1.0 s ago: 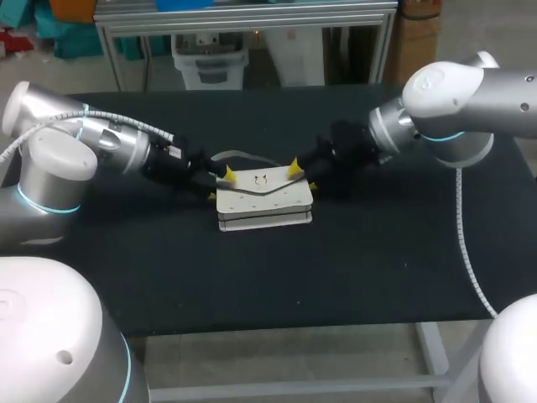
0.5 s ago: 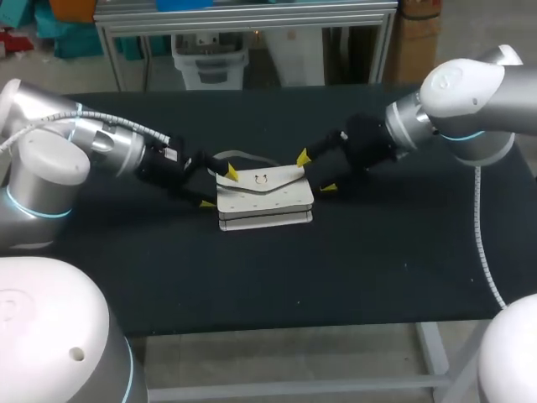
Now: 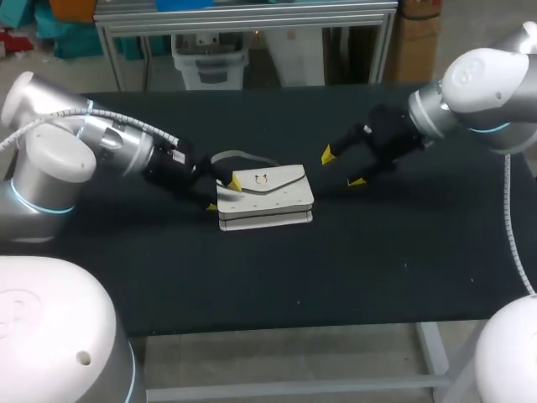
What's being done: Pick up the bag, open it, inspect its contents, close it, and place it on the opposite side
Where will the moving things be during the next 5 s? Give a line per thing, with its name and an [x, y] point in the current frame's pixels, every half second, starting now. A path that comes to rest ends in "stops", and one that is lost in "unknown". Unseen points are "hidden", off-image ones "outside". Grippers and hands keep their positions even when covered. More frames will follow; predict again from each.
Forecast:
white handbag: [265, 197] [268, 196] [264, 194] [245, 184] [226, 174] [206, 164] [177, 151] [149, 138] [122, 127] [107, 124] [99, 124]
robot's left gripper: [226, 195] [229, 198] [223, 196] [208, 181] [202, 177] [164, 164] [130, 148] [107, 133] [84, 126] [70, 122] [59, 125]
robot's right gripper: [341, 170] [351, 163] [358, 160] [358, 160] [368, 149] [405, 130] [429, 116] [441, 112] [459, 101] [461, 97] [459, 96]

